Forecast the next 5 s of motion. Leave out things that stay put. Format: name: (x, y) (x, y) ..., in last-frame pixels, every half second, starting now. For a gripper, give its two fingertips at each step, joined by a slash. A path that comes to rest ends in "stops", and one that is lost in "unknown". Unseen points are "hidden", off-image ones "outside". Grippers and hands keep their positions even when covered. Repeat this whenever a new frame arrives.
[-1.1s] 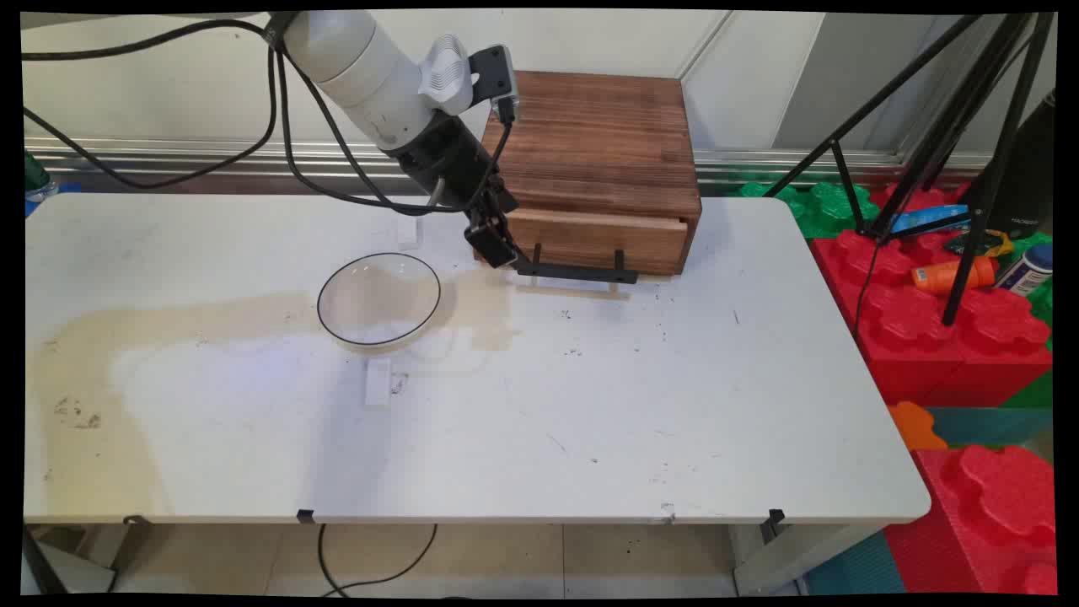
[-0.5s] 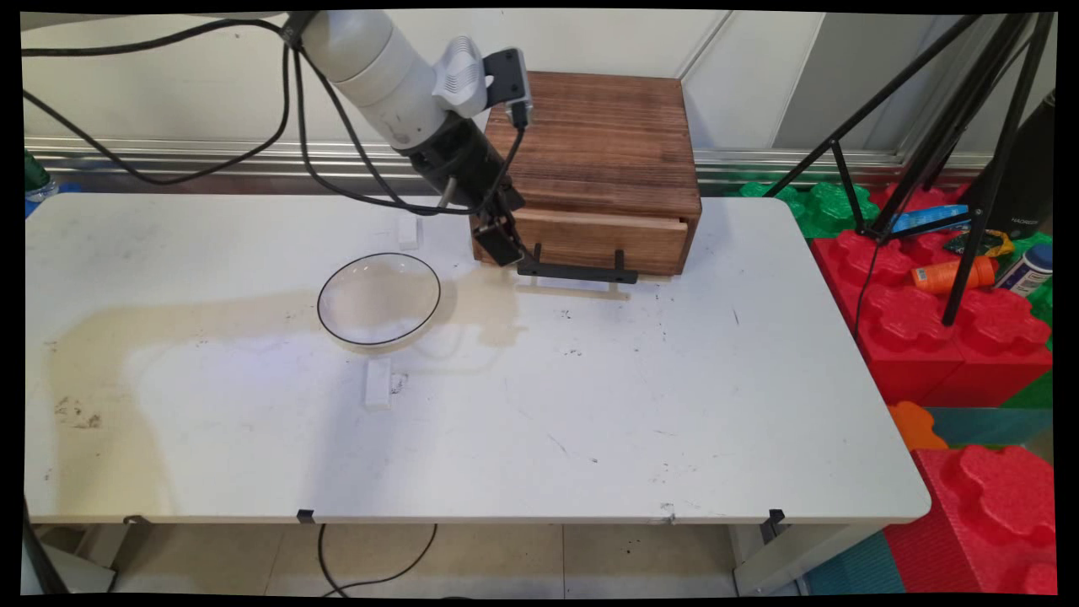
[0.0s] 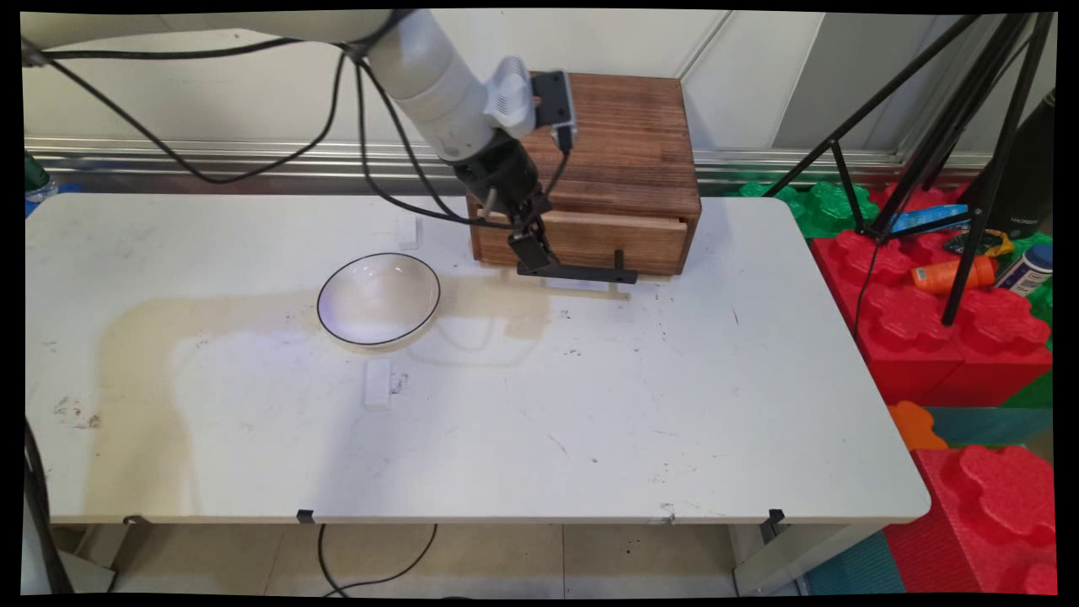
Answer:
wooden drawer with black handle: (578, 244) (578, 244) (578, 247) (578, 250) (578, 253) (578, 265) (578, 277) (577, 289) (576, 300) (574, 313) (573, 322)
black robot gripper: (539, 268)/(539, 219) (563, 289)/(557, 238) (571, 305)/(563, 252) (578, 320)/(569, 266) (585, 336)/(575, 280) (586, 363)/(574, 303) (580, 389)/(570, 327) (574, 417)/(565, 352) (568, 447)/(560, 378) (564, 479)/(558, 405) (563, 501)/(556, 423)

